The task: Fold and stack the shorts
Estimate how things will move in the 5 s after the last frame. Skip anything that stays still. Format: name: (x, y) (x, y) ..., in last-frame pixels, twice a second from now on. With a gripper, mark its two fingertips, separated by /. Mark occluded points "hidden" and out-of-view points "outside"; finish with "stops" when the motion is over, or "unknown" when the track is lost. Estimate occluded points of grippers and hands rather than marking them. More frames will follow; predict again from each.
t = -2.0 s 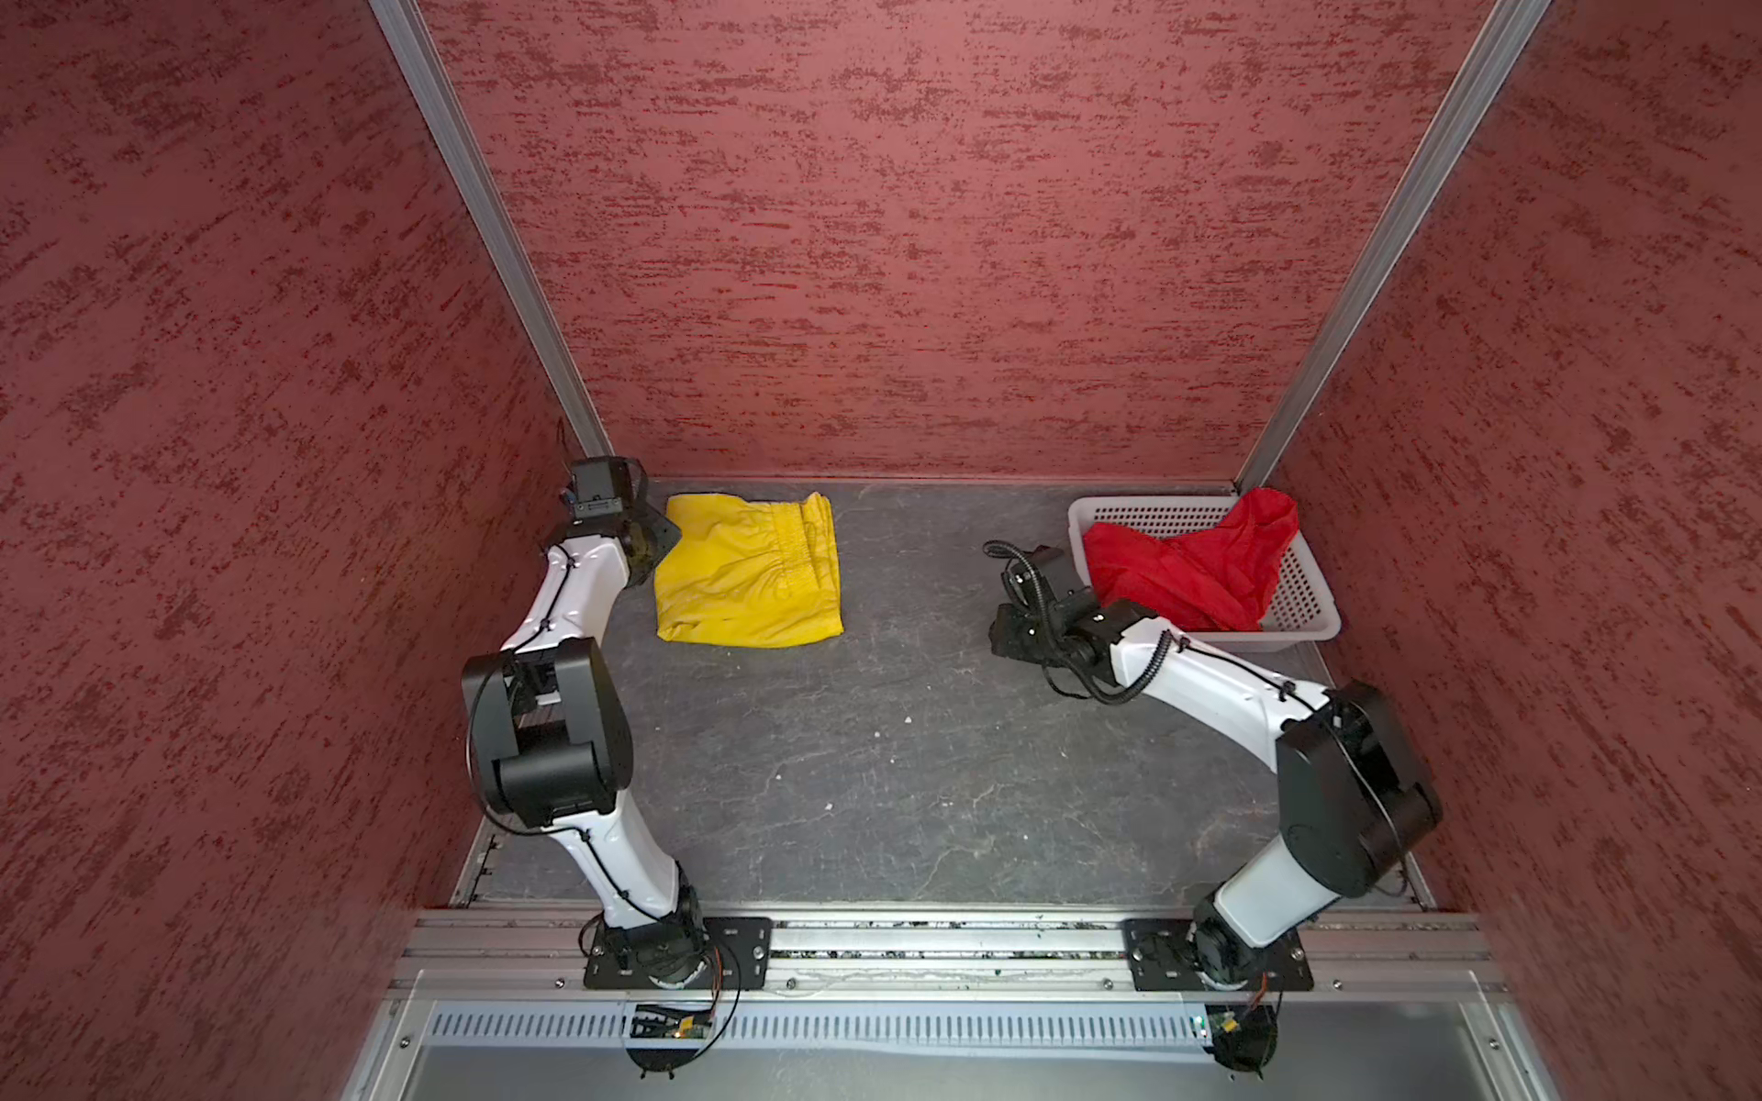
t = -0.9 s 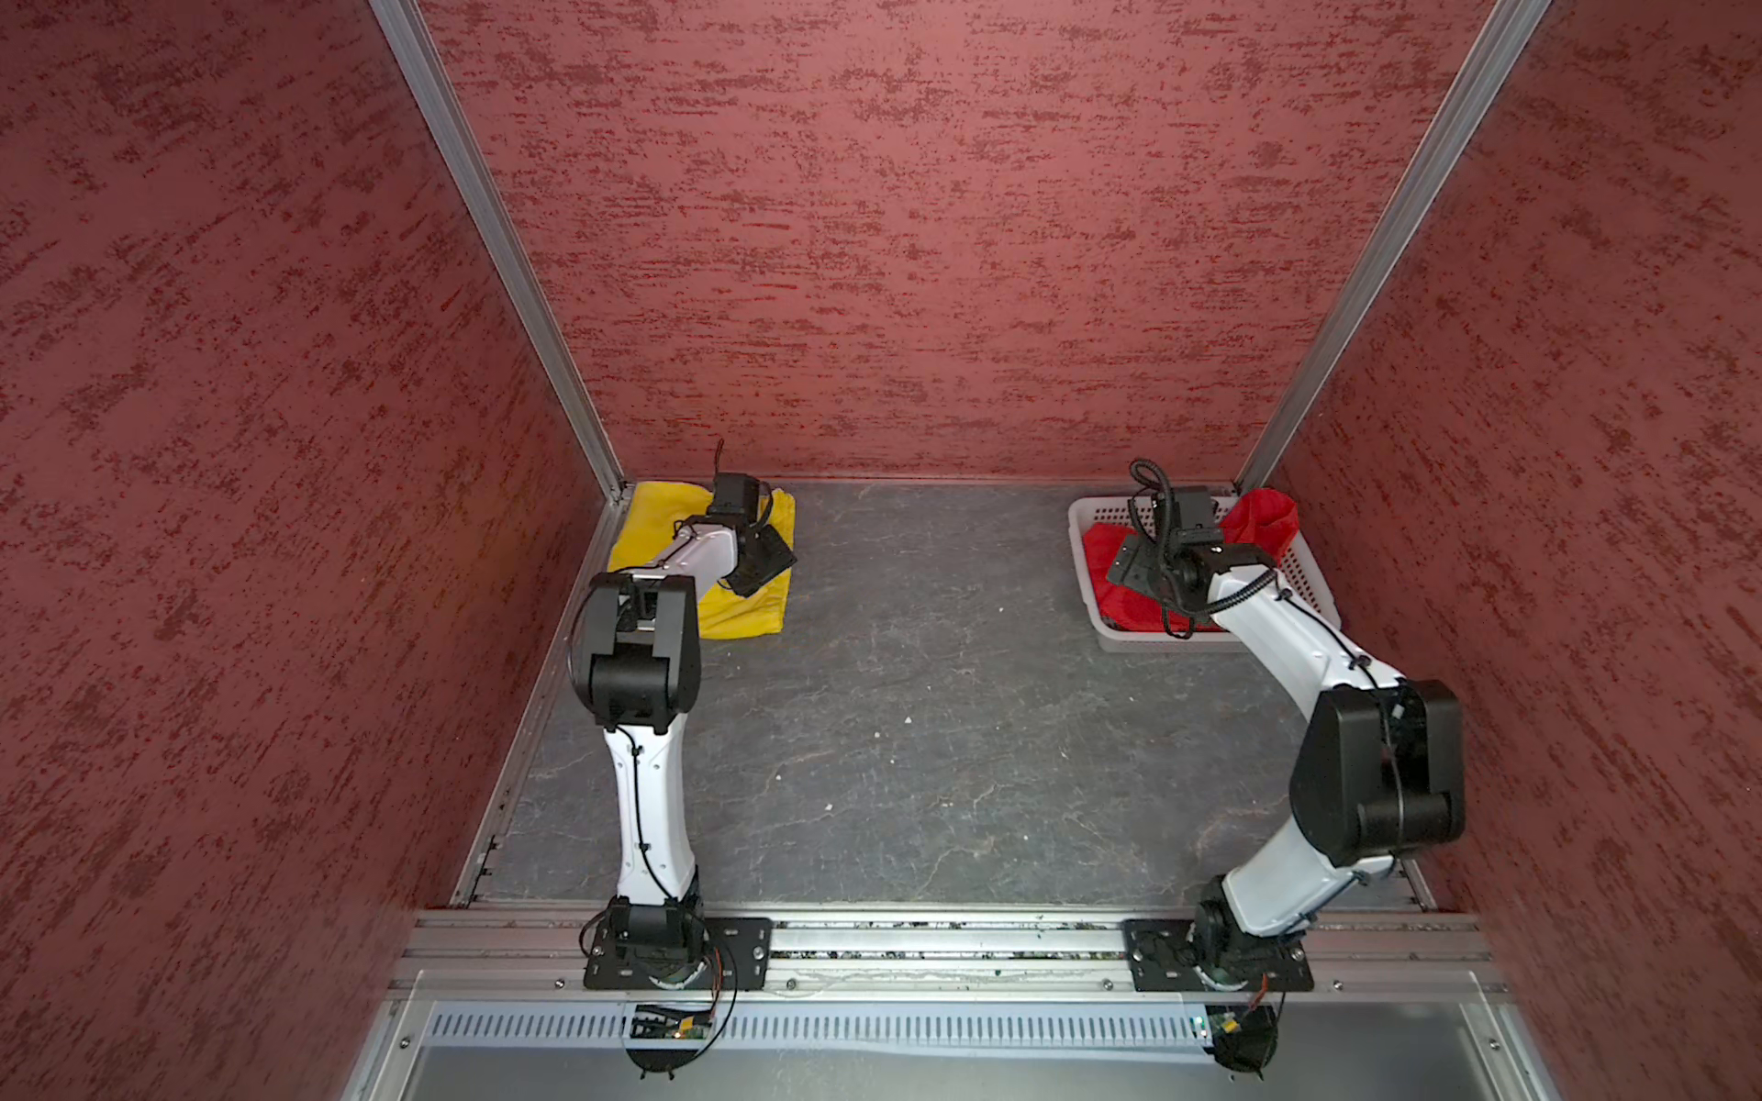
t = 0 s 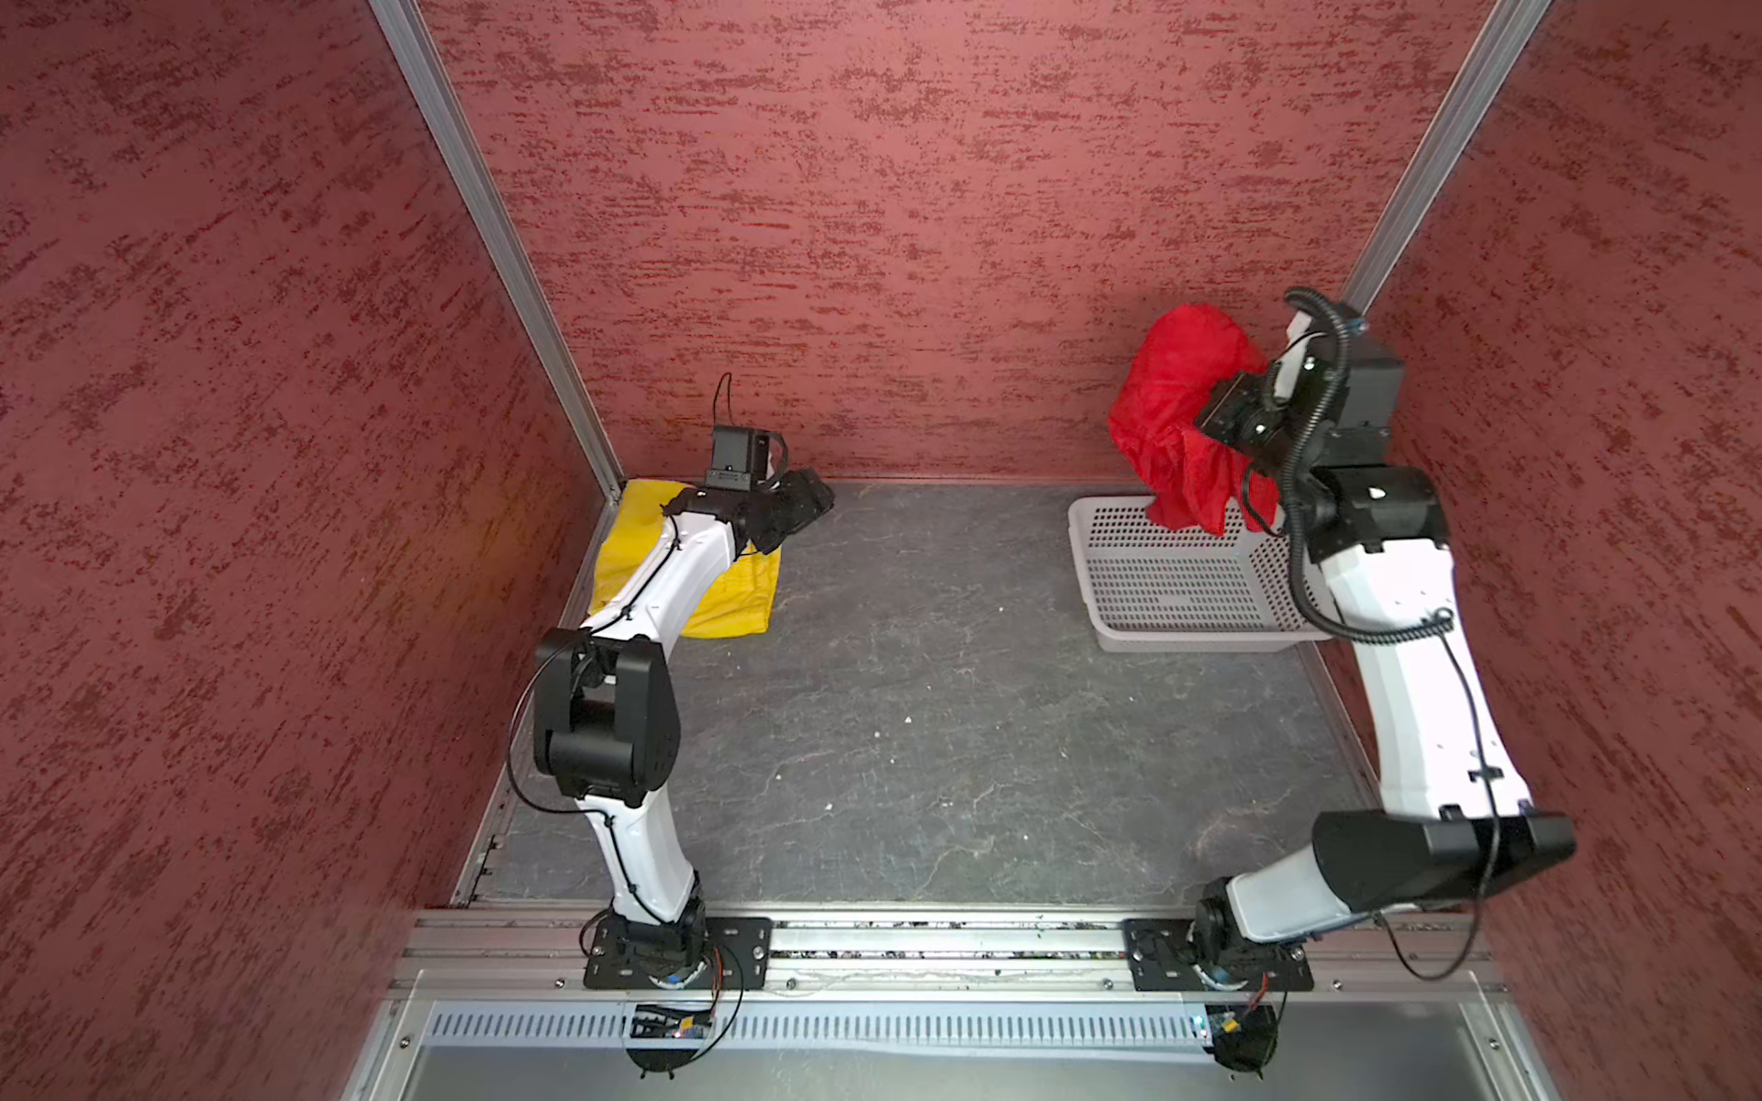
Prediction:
red shorts: (1192, 418) (1054, 559) (969, 647) (969, 647) (975, 639) (980, 633) (991, 614) (1027, 567) (1045, 551) (1024, 566) (959, 612)
robot's left gripper: (792, 523)/(831, 495) (793, 523)/(842, 489) (805, 568)/(851, 537) (884, 674)/(907, 672) (873, 720)/(920, 715) (899, 714)/(944, 710) (888, 682)/(890, 682) (867, 531)/(869, 531) (855, 441)/(857, 441) (837, 430)/(839, 431) (767, 526)/(768, 526)
robot's right gripper: (1215, 387)/(1216, 388) (1086, 409)/(1094, 412) (1054, 548)/(1071, 558) (959, 675)/(996, 667) (961, 713)/(963, 712) (966, 661)/(966, 661) (1033, 557)/(1033, 557) (1120, 485)/(1120, 485) (1235, 437)/(1235, 437) (1274, 277)/(1274, 277) (1000, 405)/(1000, 405)

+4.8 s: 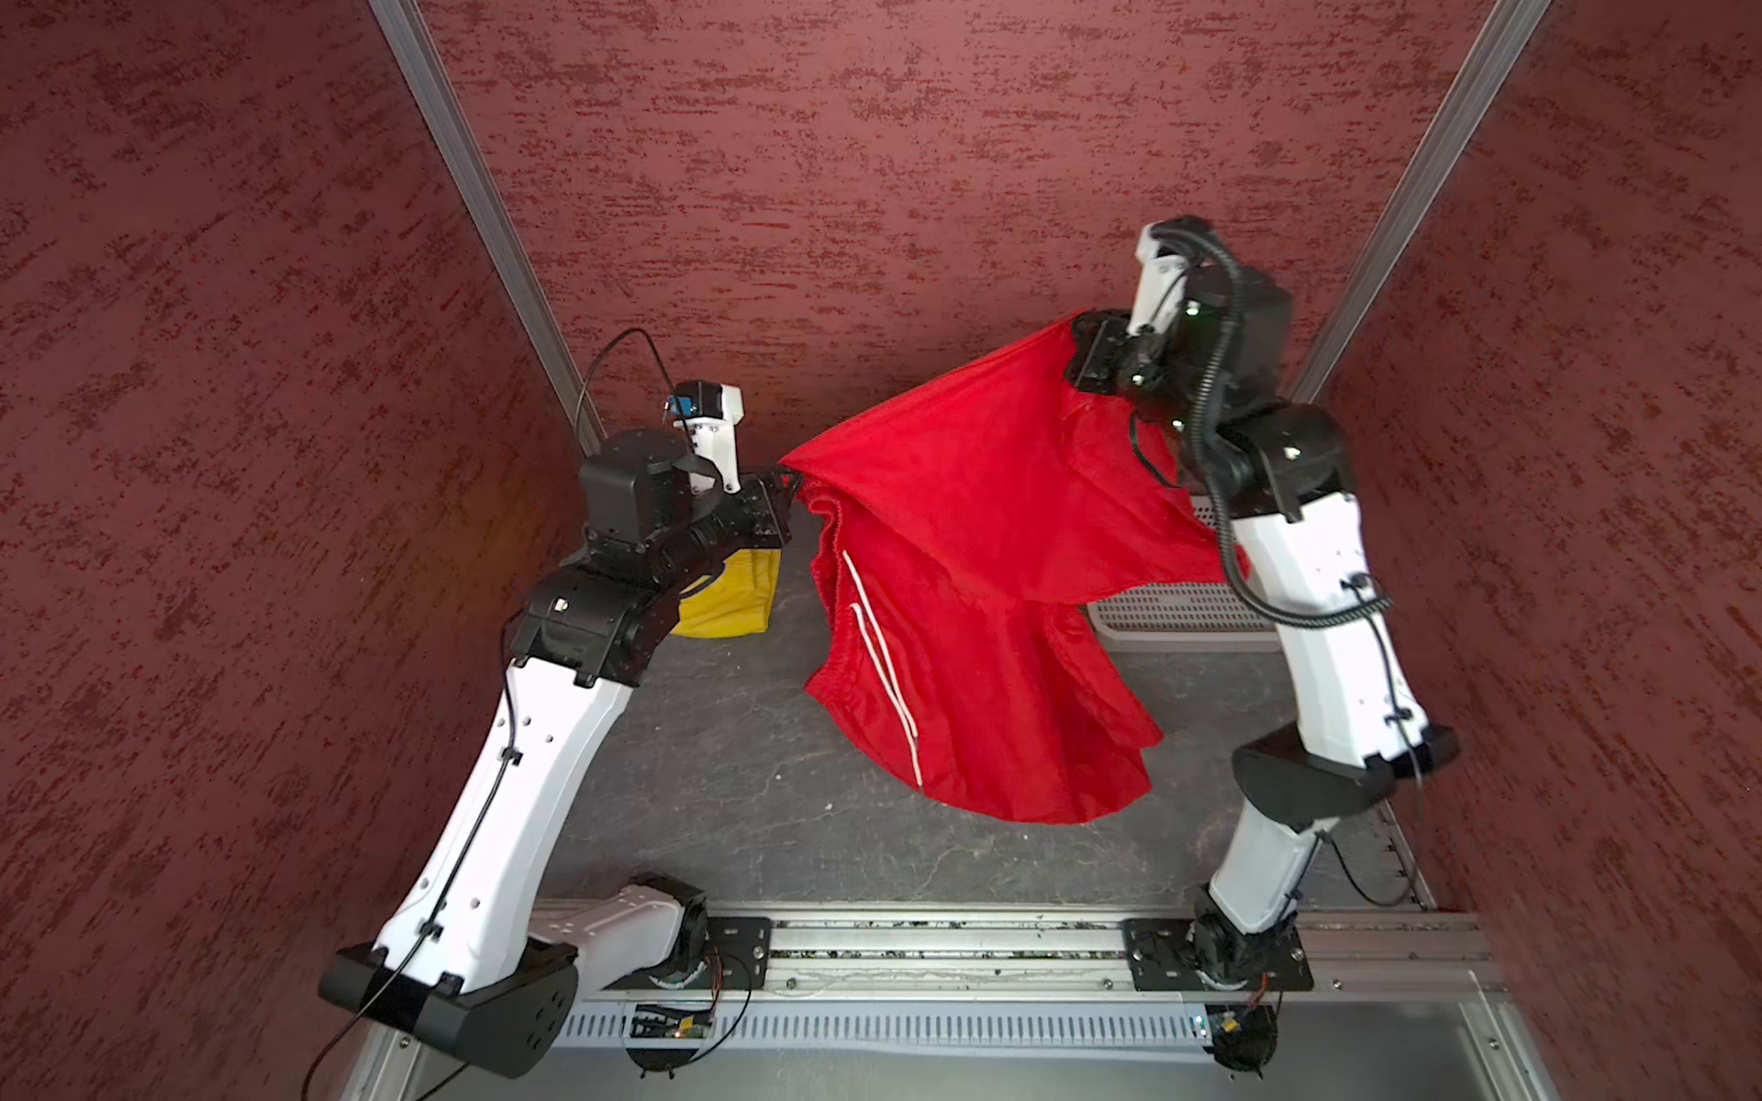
red shorts: (997, 586) (903, 650) (903, 650) (903, 650) (903, 650) (903, 650) (903, 650) (905, 649) (910, 643) (903, 628) (900, 630)
robot's left gripper: (791, 471)/(792, 471) (764, 559)/(765, 559) (679, 525)/(732, 503) (729, 605)/(772, 592) (733, 721)/(777, 703) (735, 727)/(766, 711) (740, 724)/(765, 711) (757, 704)/(761, 702) (757, 704)/(760, 703) (756, 708)/(759, 707) (750, 717)/(753, 715)
robot's right gripper: (1089, 315)/(1089, 315) (968, 464)/(968, 464) (1015, 412)/(1051, 421) (1027, 553)/(1067, 555) (1020, 666)/(1059, 671) (1015, 651)/(1015, 651) (1017, 611)/(1042, 618) (1012, 677)/(1033, 686) (1039, 546)/(1039, 547) (1045, 545)/(1076, 554) (1020, 703)/(1053, 706)

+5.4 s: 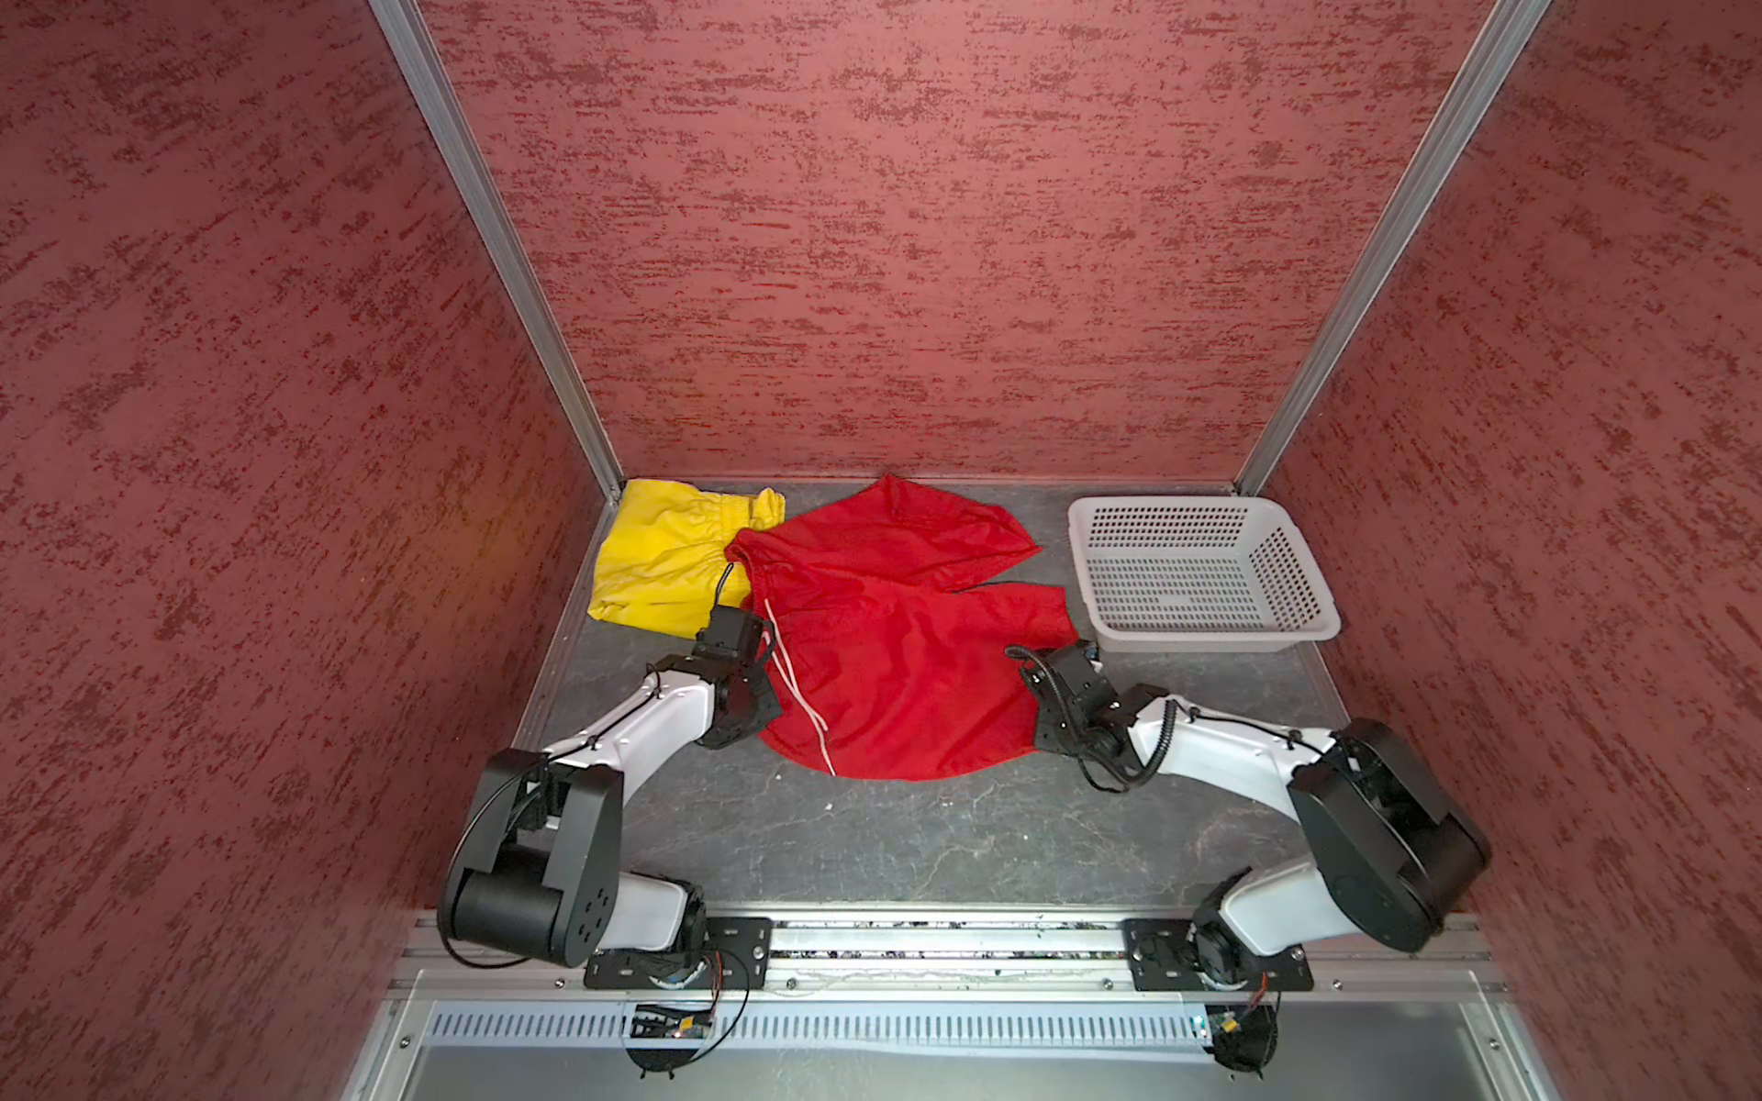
red shorts: (898, 633) (905, 652) (889, 676) (876, 694) (883, 702) (899, 719) stops
robot's left gripper: (751, 720)/(754, 718) (752, 722)/(756, 721) (689, 712)/(712, 696) (724, 668)/(755, 647) (803, 618)/(832, 603) (834, 633)/(858, 621) (827, 643)/(849, 631) (823, 641)/(844, 629) (822, 639)/(842, 626) (798, 614)/(830, 594) (715, 742)/(758, 715)
robot's right gripper: (1044, 729)/(1067, 734) (1099, 776)/(1119, 787) (1050, 631)/(1080, 637) (939, 580)/(966, 576) (924, 608)/(947, 604) (957, 632)/(985, 628) (952, 584)/(982, 580) (998, 547)/(998, 547) (1057, 487)/(1080, 489) (991, 661)/(1021, 652) (962, 901)/(988, 869)

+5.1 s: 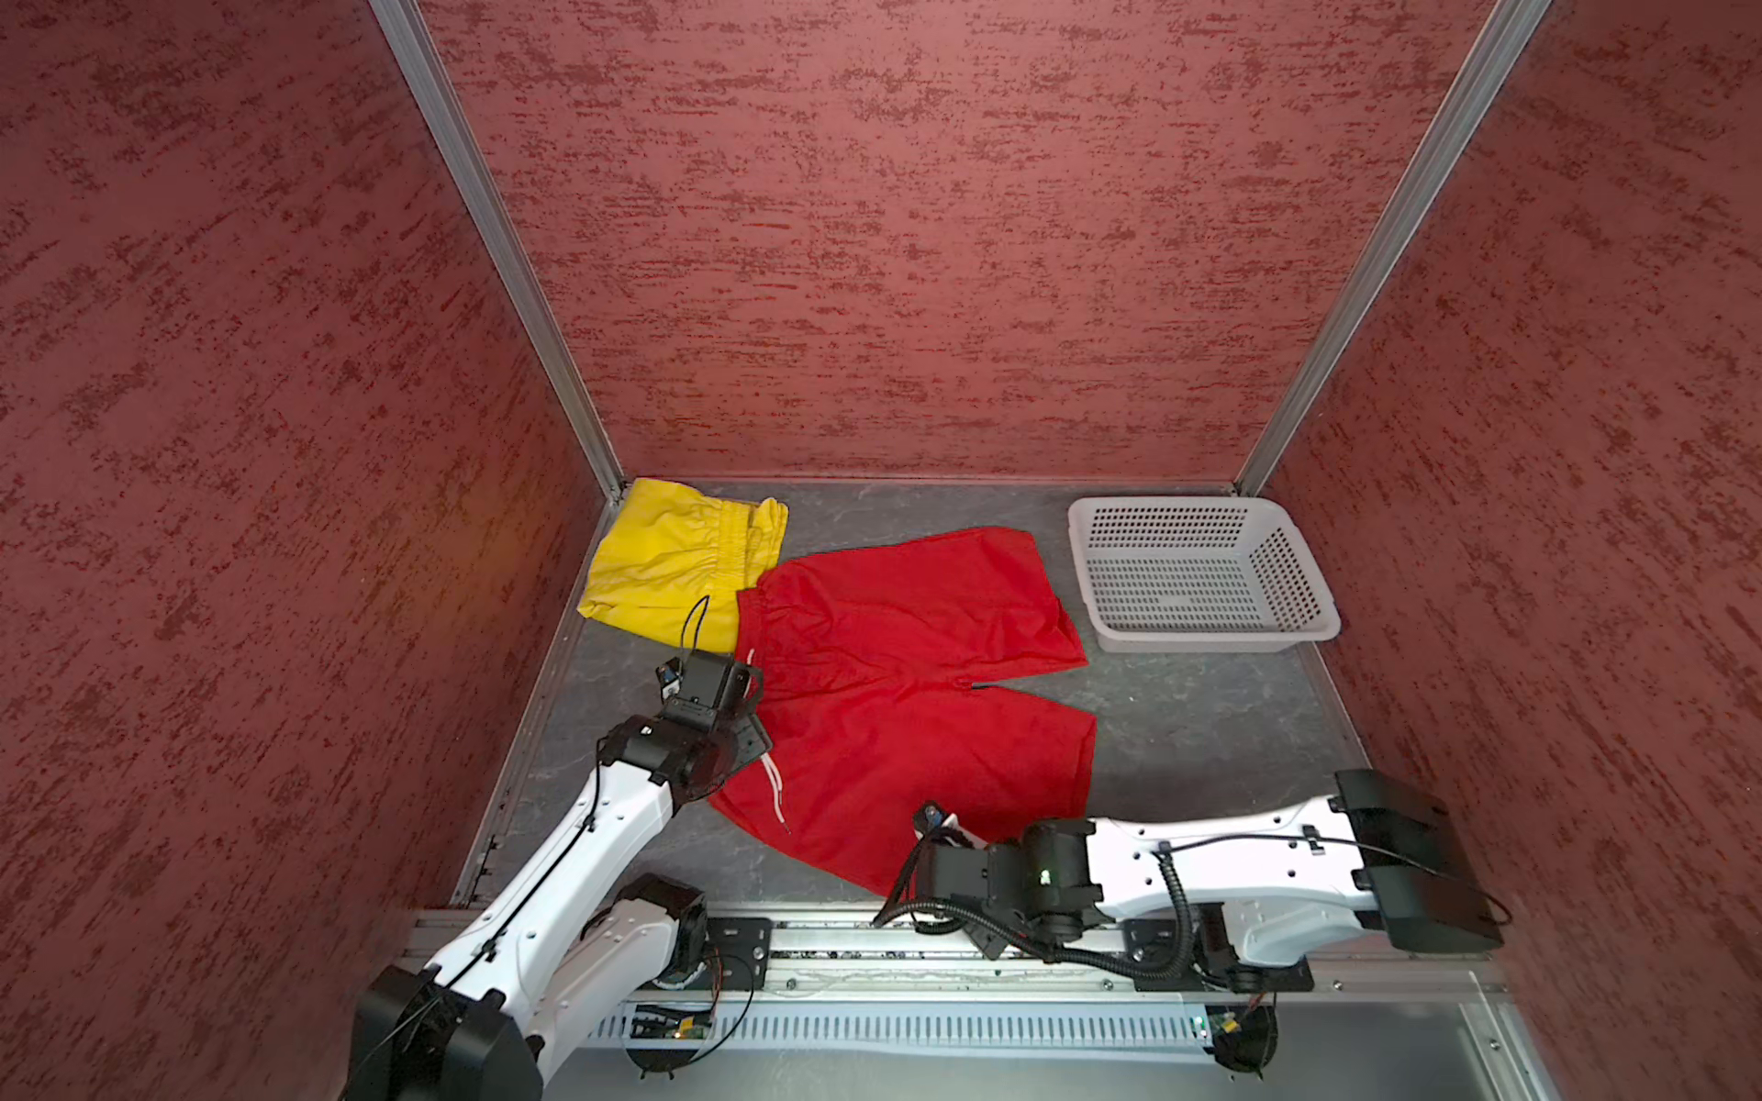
red shorts: (911, 718) (911, 718) (914, 688) (921, 644) (928, 619) (918, 605) (906, 600) stops
robot's left gripper: (711, 759)/(754, 731) (713, 813)/(751, 786) (741, 779)/(742, 778) (752, 686)/(753, 686) (763, 597)/(764, 597) (738, 546)/(741, 545) (747, 546)/(774, 525) (741, 543)/(774, 519) (749, 679)/(782, 657) (725, 704)/(754, 684) (707, 679)/(744, 651)
robot's right gripper: (964, 916)/(989, 883) (1000, 963)/(1025, 927) (1022, 903)/(1022, 903) (1092, 731)/(1092, 731) (1108, 559)/(1108, 559) (1026, 482)/(1026, 482) (1013, 481)/(1024, 481) (1008, 494)/(1038, 491) (1003, 625)/(1032, 625) (1024, 651)/(1051, 653) (991, 640)/(1024, 637)

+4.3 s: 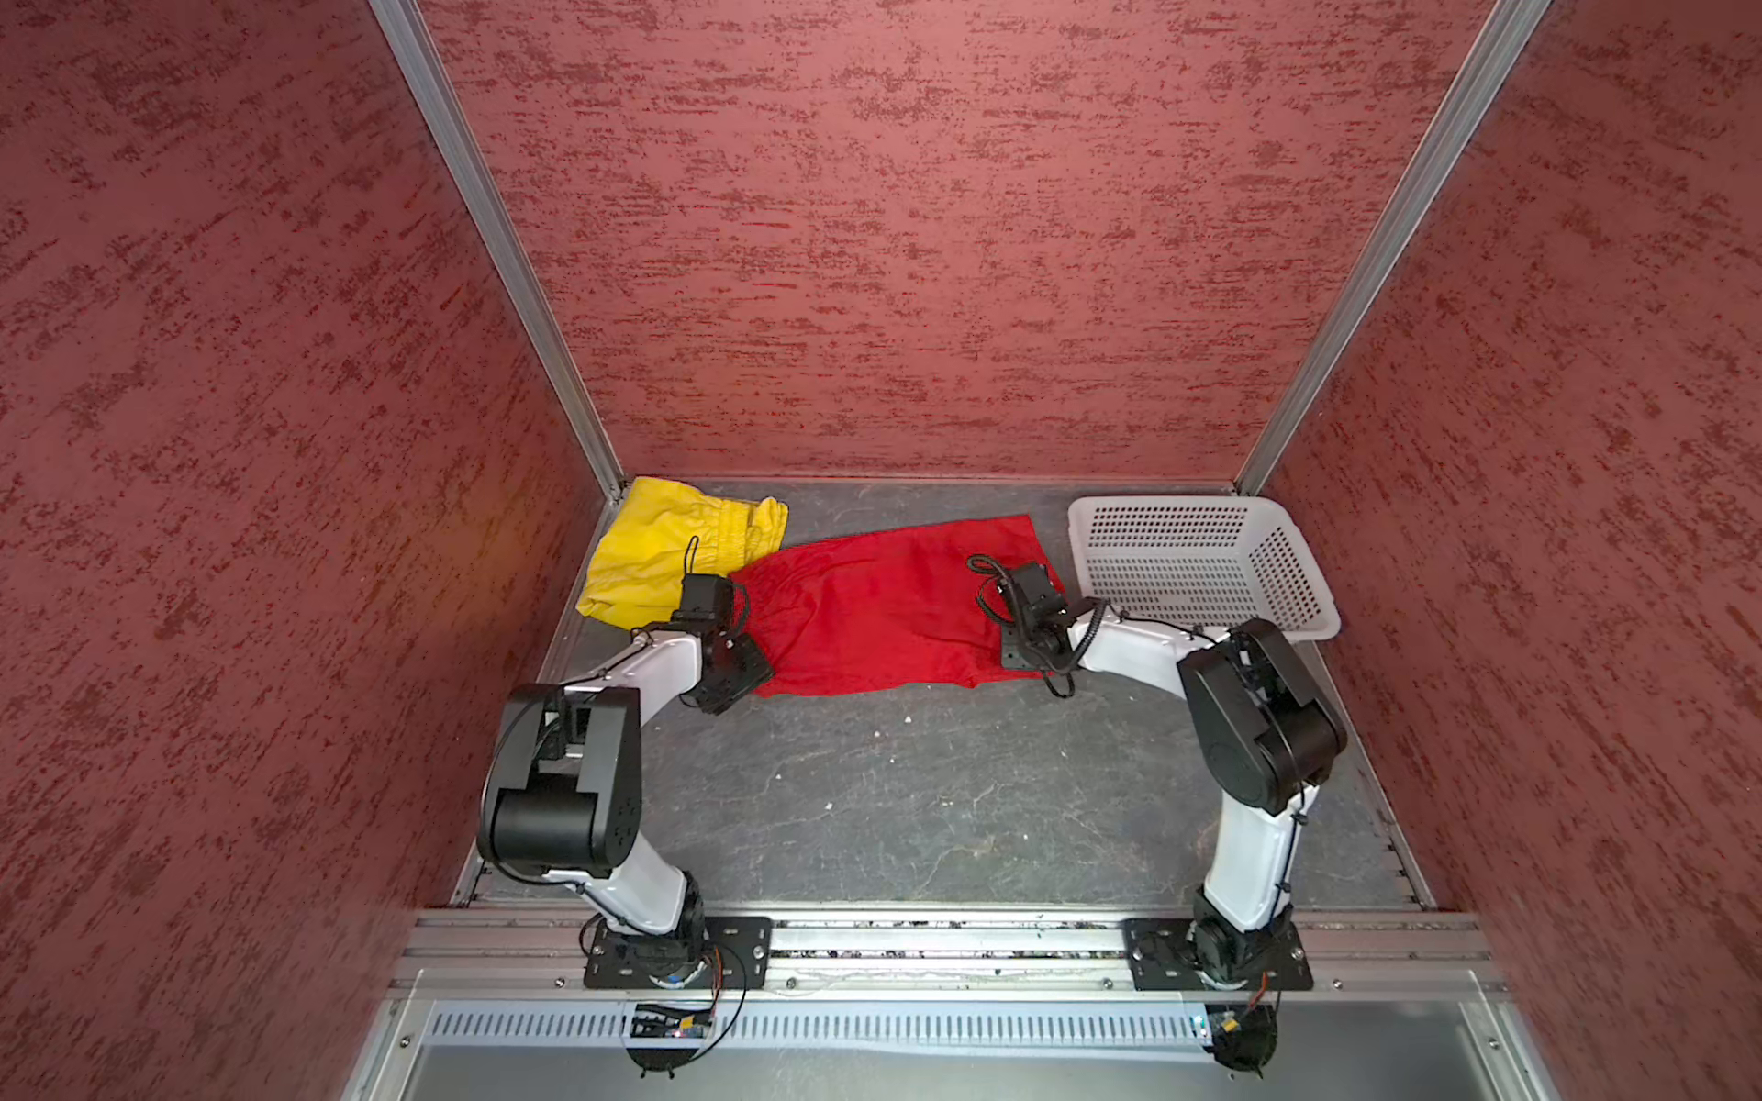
red shorts: (900, 608) (900, 610) (900, 612) (900, 614) (905, 622) (914, 644) (914, 650) (914, 650) (914, 649) (914, 645) (915, 601)
robot's left gripper: (736, 694)/(765, 674) (716, 707)/(743, 687) (680, 635)/(731, 593) (651, 657)/(698, 605) (673, 668)/(704, 626) (731, 673)/(766, 638) (706, 669)/(747, 633) (720, 675)/(752, 650) (733, 660)/(740, 655) (742, 640)/(743, 639) (734, 536)/(735, 535)
robot's right gripper: (1014, 648)/(1041, 649) (1025, 661)/(1051, 661) (876, 629)/(921, 608) (742, 698)/(778, 663) (753, 729)/(774, 708) (810, 759)/(837, 731) (922, 593)/(960, 584) (971, 546)/(1008, 544) (980, 521)/(1028, 523) (994, 524)/(995, 524) (1027, 446)/(1027, 446)

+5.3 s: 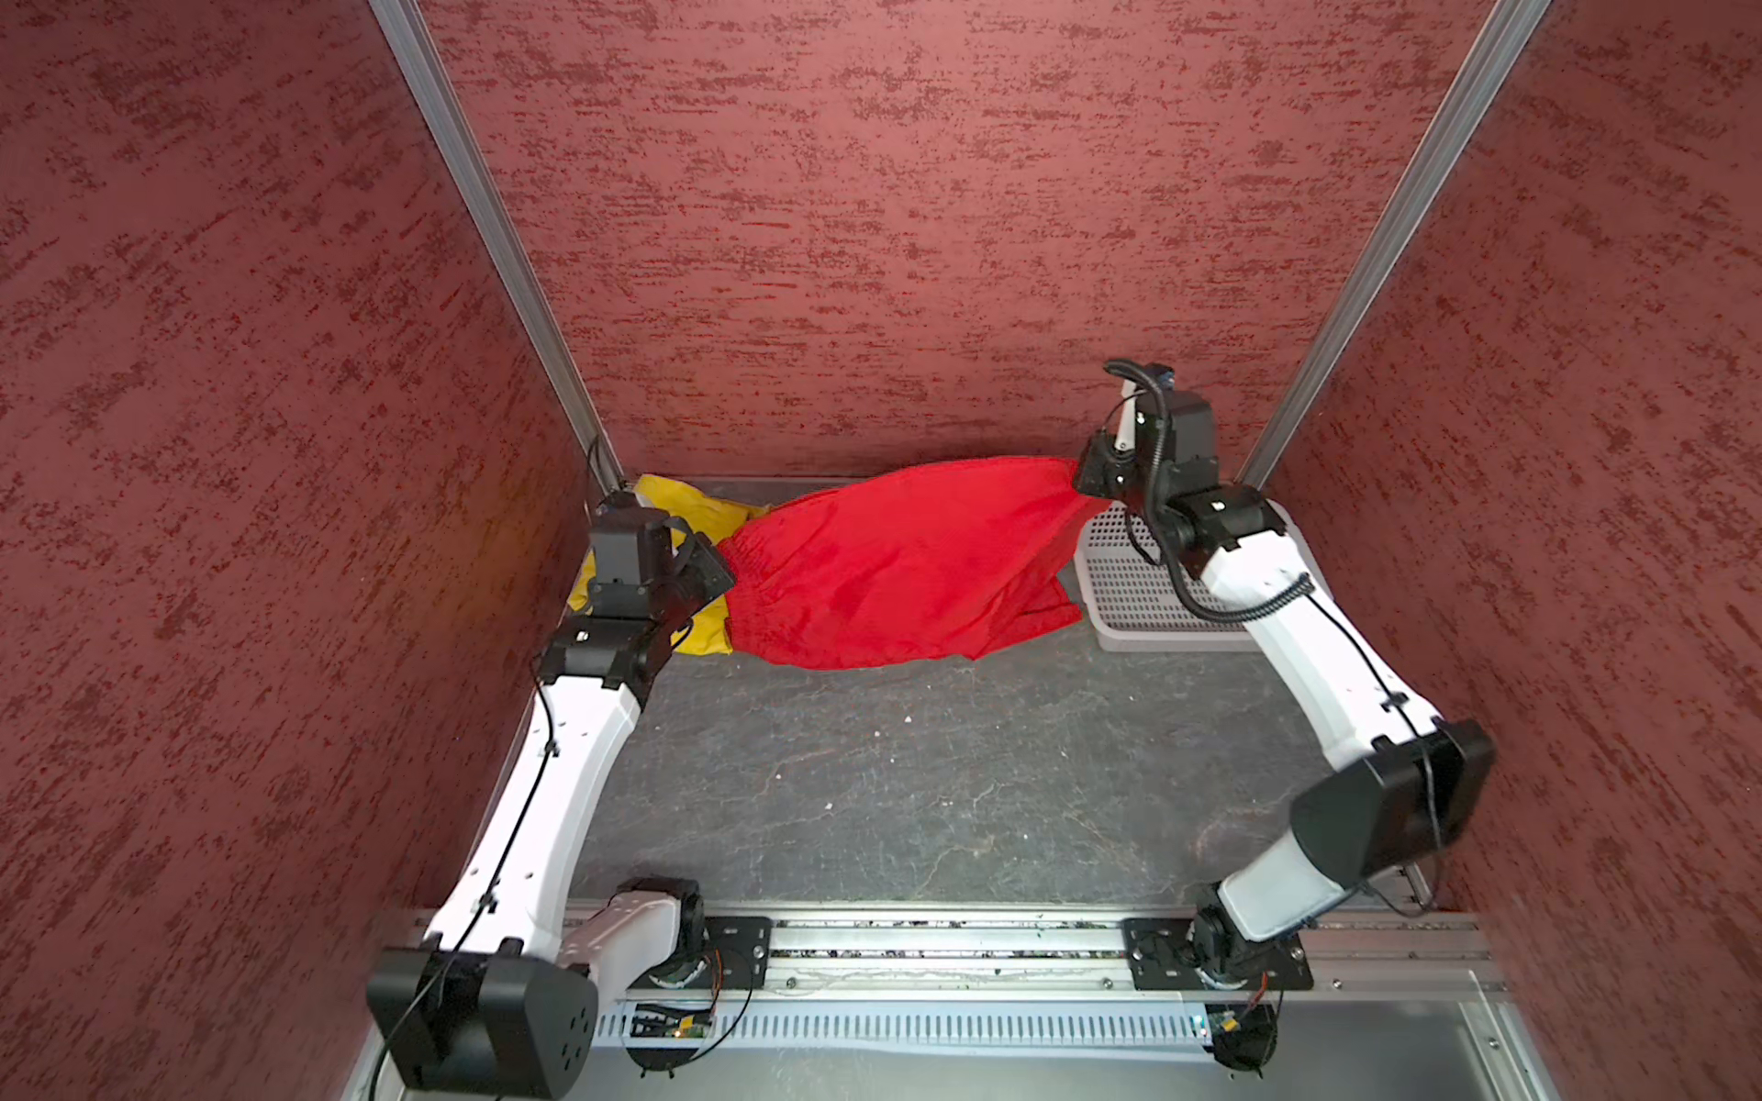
red shorts: (911, 564) (913, 642) (916, 700) (919, 677) (906, 663) stops
robot's left gripper: (712, 557)/(713, 556) (706, 708)/(707, 707) (721, 776)/(721, 775) (711, 723)/(711, 723) (708, 701)/(708, 701) (678, 684)/(711, 649) (772, 651)/(810, 635) (831, 615)/(881, 611) (847, 605)/(883, 604) (856, 603)/(857, 603) (849, 579)/(849, 579)
robot's right gripper: (1090, 447)/(1090, 447) (1146, 622)/(1146, 622) (1140, 674)/(1140, 674) (1046, 530)/(1047, 530) (990, 515)/(990, 515) (978, 534)/(1011, 537) (988, 534)/(1025, 537) (970, 524)/(1003, 529) (971, 527)/(1001, 533) (982, 545)/(982, 545) (985, 523)/(985, 523)

